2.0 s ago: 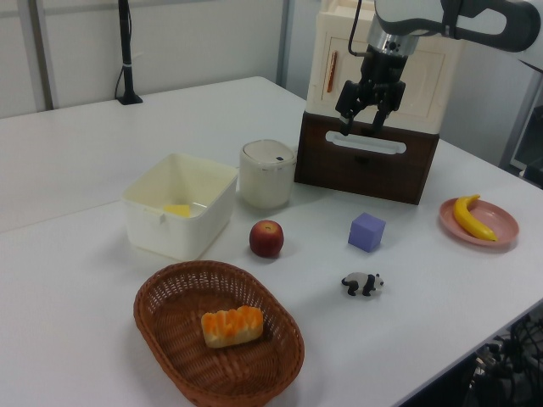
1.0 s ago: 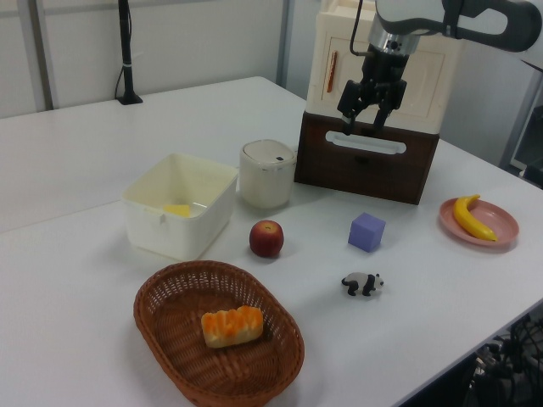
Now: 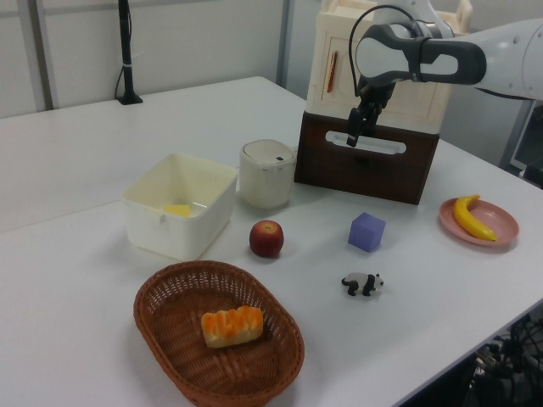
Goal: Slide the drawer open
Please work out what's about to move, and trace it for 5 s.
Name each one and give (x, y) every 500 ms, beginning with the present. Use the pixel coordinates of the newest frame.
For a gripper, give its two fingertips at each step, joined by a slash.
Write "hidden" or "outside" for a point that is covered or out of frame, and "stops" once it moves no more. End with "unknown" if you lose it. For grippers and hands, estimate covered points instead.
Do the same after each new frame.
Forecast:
gripper: (370, 126)/(352, 144) (383, 123)/(364, 141) (380, 131)/(362, 149) (376, 132)/(358, 149) (372, 136)/(355, 154) (371, 138)/(354, 157) (370, 141)/(354, 160) (369, 142)/(353, 161) (369, 142)/(352, 161) (364, 143)/(351, 158) (362, 145)/(352, 157)

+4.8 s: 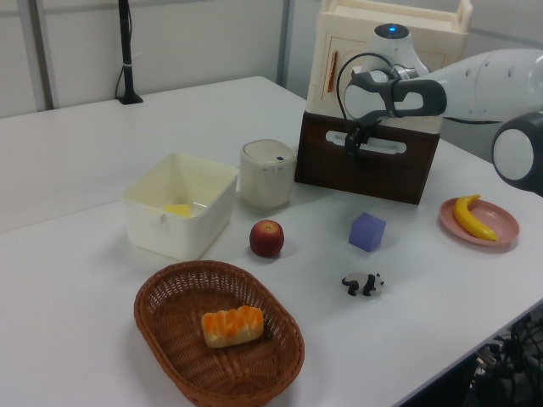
gripper: (362, 145)/(352, 157) (361, 144)/(350, 157) (361, 142)/(350, 155) (360, 143)/(352, 152) (358, 145)/(354, 149) (358, 145)/(354, 149) (357, 145)/(354, 149) (357, 146)/(353, 150) (355, 150)/(352, 154) (354, 156)/(351, 159) (351, 164)/(348, 168)

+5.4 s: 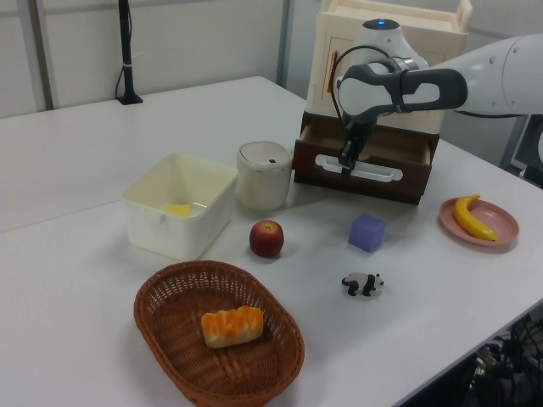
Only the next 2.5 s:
gripper: (349, 170)/(346, 173) (348, 174)/(345, 178) (354, 168)/(342, 184) (348, 167)/(331, 185) (350, 156)/(323, 169) (365, 136)/(332, 141)

